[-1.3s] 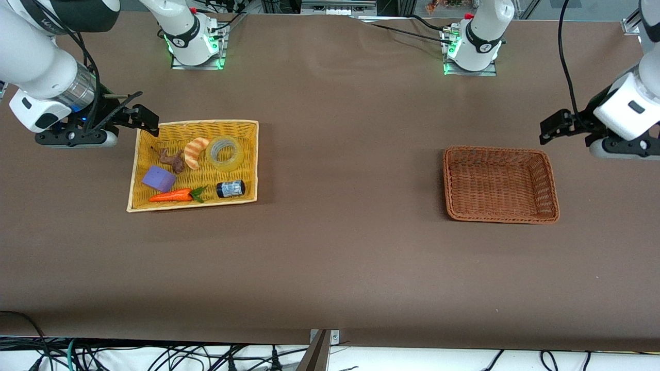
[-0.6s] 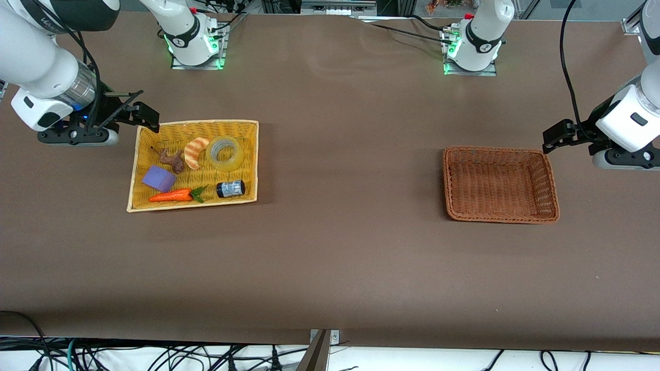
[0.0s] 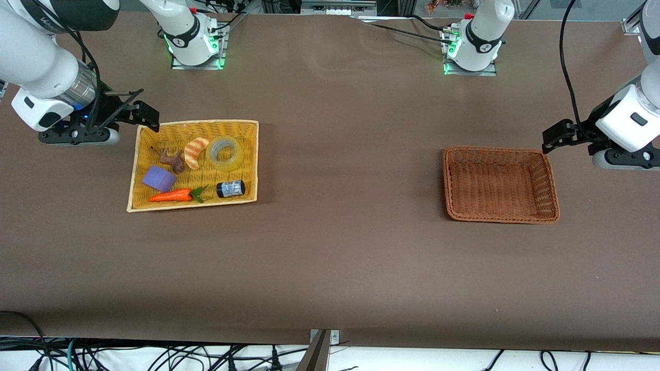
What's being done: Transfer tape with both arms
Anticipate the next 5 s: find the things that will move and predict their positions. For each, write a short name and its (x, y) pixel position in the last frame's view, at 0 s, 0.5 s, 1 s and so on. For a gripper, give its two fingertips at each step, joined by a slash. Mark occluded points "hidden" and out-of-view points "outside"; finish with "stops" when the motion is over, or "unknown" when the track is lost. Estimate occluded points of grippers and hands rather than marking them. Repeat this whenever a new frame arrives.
yellowish tape roll: (225, 154) (225, 154) (225, 154) (225, 154) (225, 154) (225, 154) (227, 153) (266, 156) (310, 160) (350, 165) (354, 167)
robot's left gripper: (545, 149)/(587, 151) (545, 149)/(587, 151) (545, 149)/(587, 151) (545, 149)/(587, 150) (544, 149)/(586, 150) (544, 149)/(586, 150) (544, 149)/(586, 150) (544, 148)/(586, 150) (544, 148)/(586, 150) (541, 143)/(583, 145) (518, 135)/(557, 139)
robot's right gripper: (119, 130)/(156, 129) (119, 129)/(156, 128) (119, 129)/(156, 127) (134, 133)/(169, 131) (180, 152)/(208, 149) (197, 153)/(222, 151) (208, 153)/(217, 152) (194, 155)/(201, 154) (273, 149)/(279, 149) (334, 158)/(340, 159) (329, 166)/(345, 171)

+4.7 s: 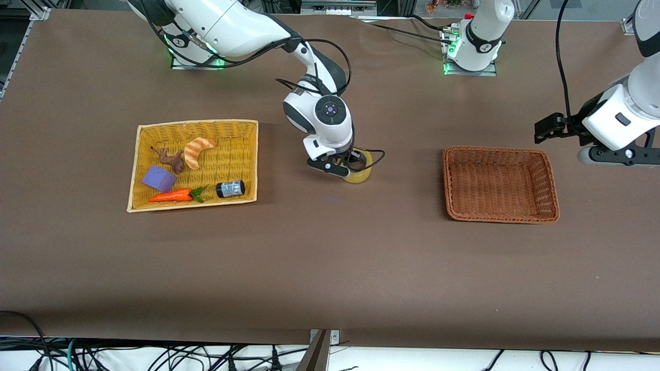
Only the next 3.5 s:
yellowish tape roll: (356, 166) (353, 167) (353, 167) (353, 167) (381, 168) (426, 169) (469, 177) (486, 185)
robot's left gripper: (537, 139)/(578, 141) (497, 144)/(534, 149) (398, 154)/(428, 162) (357, 162)/(383, 168) (362, 170)/(375, 173) (414, 165)/(420, 166) (502, 182)/(508, 184) (488, 187)/(503, 195)
robot's right gripper: (338, 159)/(344, 160) (307, 170)/(330, 179) (169, 154)/(204, 158) (98, 134)/(136, 132) (104, 134)/(141, 132) stops

